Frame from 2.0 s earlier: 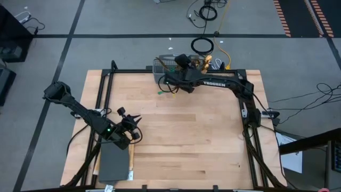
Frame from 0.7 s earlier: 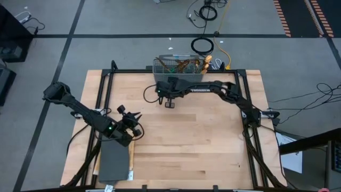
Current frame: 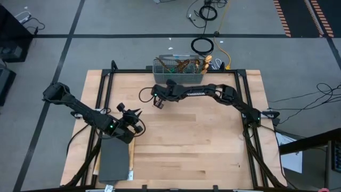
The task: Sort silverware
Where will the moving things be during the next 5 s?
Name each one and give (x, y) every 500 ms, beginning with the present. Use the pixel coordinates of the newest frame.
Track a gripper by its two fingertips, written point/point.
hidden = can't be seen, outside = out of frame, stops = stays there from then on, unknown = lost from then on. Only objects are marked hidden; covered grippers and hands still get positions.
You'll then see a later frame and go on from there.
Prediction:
green-handled fork: hidden hidden hidden (169, 90) (169, 90) (169, 90) (173, 103) (177, 117) (180, 125) (182, 127) (184, 128)
robot's left gripper: (140, 109)/(142, 111) (141, 110)/(142, 112) (141, 111)/(143, 113) (143, 109)/(145, 111) (152, 94)/(152, 95) (156, 86)/(156, 86) (162, 90)/(163, 90) (166, 100)/(166, 100) (172, 120)/(172, 120) (160, 126)/(160, 126) (149, 126)/(149, 126)
robot's right gripper: (161, 93)/(161, 93) (157, 92)/(157, 92) (161, 91)/(161, 91) (170, 99)/(170, 99) (189, 114)/(189, 114) (197, 129)/(197, 129) (195, 133)/(195, 133) (190, 138)/(190, 138) (194, 121)/(194, 120) (183, 131)/(187, 125) (182, 135)/(185, 129)

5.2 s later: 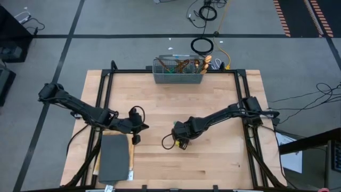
green-handled fork: (184, 129) (180, 131) (183, 98) (184, 65) (186, 64) (187, 64) (187, 64) (186, 65) (182, 66) (177, 68) (177, 68)
robot's left gripper: (149, 127)/(149, 127) (148, 127)/(148, 127) (147, 127)/(147, 128) (147, 125)/(147, 125) (146, 122)/(146, 122) (146, 120)/(146, 120) (143, 119)/(143, 119) (142, 117)/(142, 117) (138, 113)/(138, 113) (134, 111)/(134, 111) (134, 111)/(134, 111)
robot's right gripper: (183, 138)/(186, 132) (186, 135)/(186, 134) (193, 101)/(193, 101) (203, 61)/(203, 61) (206, 54)/(206, 54) (207, 63)/(207, 63) (206, 64)/(206, 64) (207, 64)/(207, 64) (203, 59)/(203, 59) (196, 61)/(196, 61) (191, 68)/(191, 68)

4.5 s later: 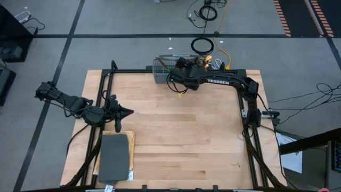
robot's left gripper: (134, 111)/(134, 111) (134, 111)/(134, 111) (133, 111)/(134, 111) (133, 111)/(133, 111) (132, 106)/(132, 106) (115, 91)/(115, 91) (98, 90)/(98, 90) (105, 107)/(105, 107) (119, 116)/(118, 116) (130, 122)/(129, 122) (127, 133)/(127, 134)
robot's right gripper: (196, 61)/(196, 61) (191, 68)/(191, 68) (190, 70)/(189, 70) (192, 69)/(188, 66) (197, 65)/(194, 61) (203, 88)/(202, 83) (223, 96)/(223, 90) (225, 100)/(225, 95) (218, 112)/(216, 107) (217, 126)/(215, 120) (218, 130)/(216, 125)

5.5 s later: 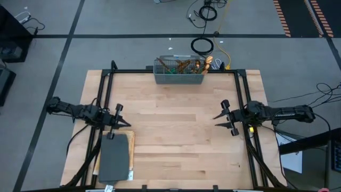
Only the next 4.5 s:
robot's left gripper: (131, 127)/(131, 127) (134, 111)/(134, 111) stops
robot's right gripper: (215, 126)/(213, 121) (212, 115)/(212, 110) (220, 118)/(219, 114) (217, 123)/(215, 119) stops

